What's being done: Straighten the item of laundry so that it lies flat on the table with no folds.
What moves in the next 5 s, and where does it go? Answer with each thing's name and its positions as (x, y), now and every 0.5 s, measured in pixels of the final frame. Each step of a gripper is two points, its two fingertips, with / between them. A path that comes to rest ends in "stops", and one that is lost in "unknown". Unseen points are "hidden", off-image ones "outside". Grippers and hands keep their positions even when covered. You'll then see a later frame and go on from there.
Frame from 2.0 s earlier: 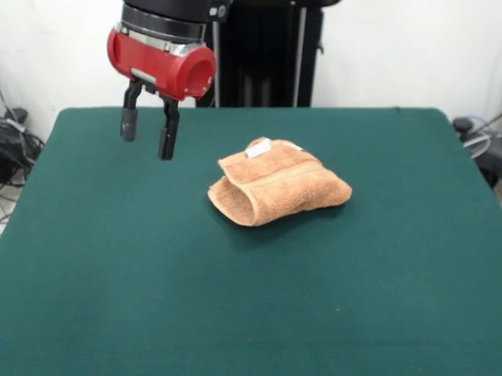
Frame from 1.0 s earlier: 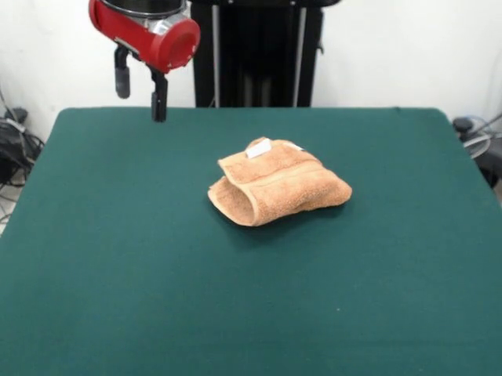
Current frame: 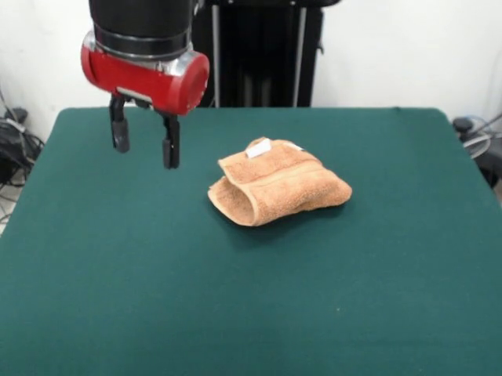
gripper: (165, 165)/(128, 154) (196, 185)/(155, 185) (262, 199)/(222, 209) (311, 208)/(272, 222) (349, 208)/(309, 225) (366, 187)/(327, 205) (352, 162)/(316, 181) (327, 152)/(292, 169) (313, 145)/(279, 162) (303, 150)/(270, 165) (290, 157)/(259, 170)

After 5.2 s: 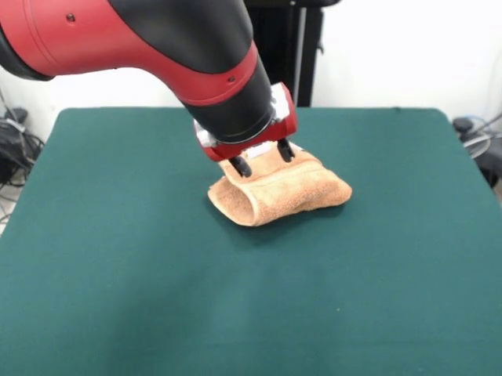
orange towel: (277, 183) (277, 183) (277, 183) (277, 184) (278, 185) (278, 184) (279, 182) (278, 184) (278, 184) (280, 182) (266, 186)
gripper: (286, 159)/(256, 172) (271, 169)/(241, 180) (249, 187)/(219, 197) (257, 204)/(228, 215) (266, 207)/(239, 217) (280, 188)/(255, 198) (280, 184)/(256, 192) (265, 199)/(265, 199) (260, 193)/(260, 193) (268, 180)/(268, 180) (269, 157)/(269, 157)

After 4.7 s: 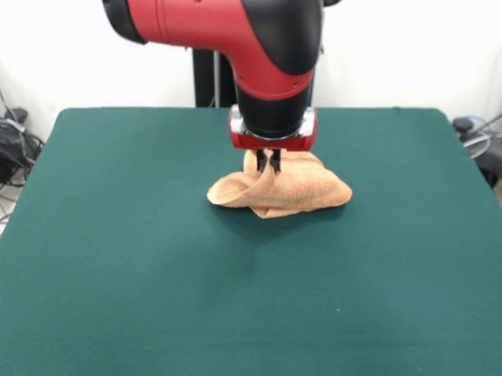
orange towel: (280, 182) (256, 189) (233, 184) (213, 162) (209, 145) (232, 124) (213, 124) (174, 117) (223, 122) (246, 126) (251, 129)
gripper: (270, 170)/(270, 170) (260, 149)/(260, 149) (240, 125)/(240, 125) (238, 94)/(238, 94) (241, 59)/(241, 59) (243, 22)/(243, 22) outside outside outside outside outside

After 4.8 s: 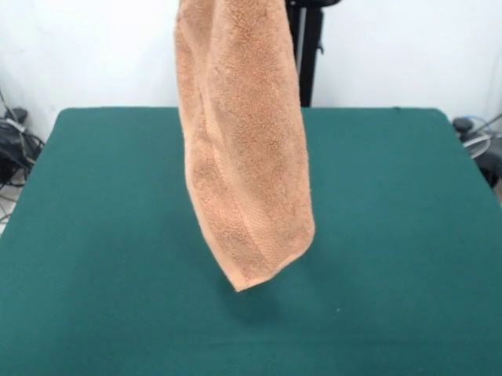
orange towel: (247, 126) (260, 135) (291, 147) (308, 159) (293, 177) (277, 198) (256, 193) (256, 191) (250, 198) (234, 203) (223, 205)
gripper: outside outside outside outside outside (294, 28)/(294, 28) (279, 34)/(279, 34) (255, 55)/(255, 55) (212, 72)/(212, 72) (161, 85)/(161, 85) (150, 85)/(150, 85)

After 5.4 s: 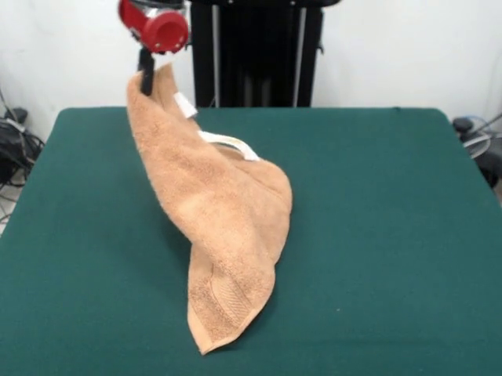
orange towel: (217, 206) (185, 211) (170, 221) (156, 235) (153, 245) stops
gripper: (139, 93)/(139, 93) (97, 109)/(97, 109) (89, 118)/(89, 118) (88, 127)/(76, 118) (92, 135)/(73, 123) (103, 144)/(83, 131) (227, 155)/(198, 142) (273, 167)/(244, 155) (259, 174)/(232, 161) (244, 182)/(219, 169) (232, 194)/(208, 181)

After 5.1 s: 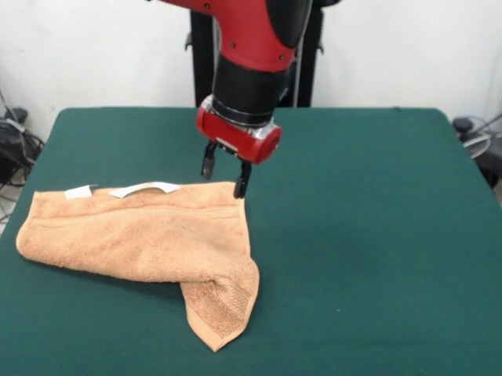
orange towel: (153, 247) (153, 247) (153, 247) (153, 248) (153, 248) (153, 248) (154, 248) (156, 249) (165, 248) (181, 241) (196, 231)
gripper: (230, 195)/(206, 181) (208, 219)/(184, 205) (191, 254)/(168, 240) (190, 264)/(167, 250) (192, 267)/(170, 254) (193, 269)/(171, 256) (180, 269)/(180, 269) (185, 269)/(185, 269) (200, 264)/(200, 264) (221, 252)/(221, 252) (241, 232)/(241, 232)

